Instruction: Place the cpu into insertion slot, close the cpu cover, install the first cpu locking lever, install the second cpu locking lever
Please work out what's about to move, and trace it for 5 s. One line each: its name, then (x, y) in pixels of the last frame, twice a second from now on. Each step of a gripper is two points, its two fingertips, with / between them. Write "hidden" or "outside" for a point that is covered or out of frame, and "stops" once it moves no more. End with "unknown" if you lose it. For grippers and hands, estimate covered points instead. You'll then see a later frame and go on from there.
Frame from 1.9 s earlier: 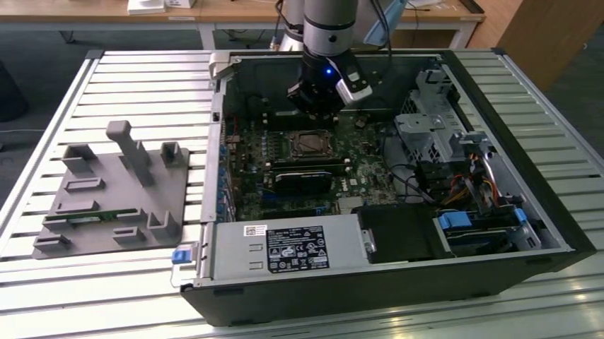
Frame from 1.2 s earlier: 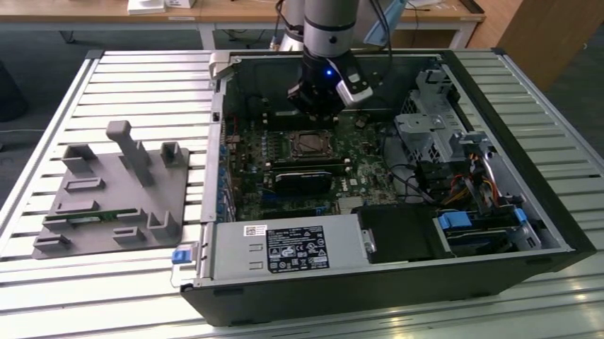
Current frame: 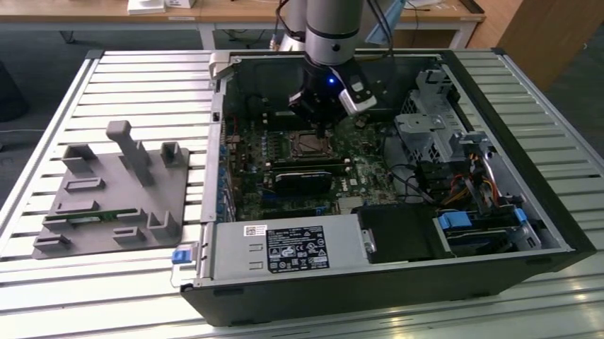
gripper: (319, 141)/(319, 141) (320, 135)/(320, 135) (320, 135)/(320, 135) (320, 138)/(320, 138) (322, 144)/(321, 144) (322, 149)/(322, 149) (323, 154)/(322, 154) (316, 157)/(316, 157) (311, 153)/(311, 153) (310, 155)/(310, 155) (305, 156)/(305, 156)

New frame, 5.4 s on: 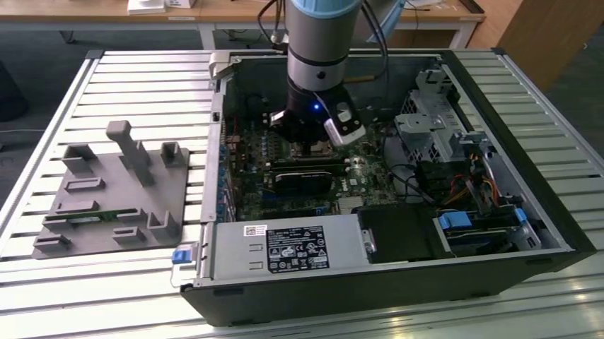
gripper: (305, 159)/(305, 159) (305, 161)/(304, 161) (303, 161)/(303, 161) (300, 161)/(300, 161) (298, 161)/(297, 161) (296, 162)/(296, 162) (296, 163)/(296, 163) stops

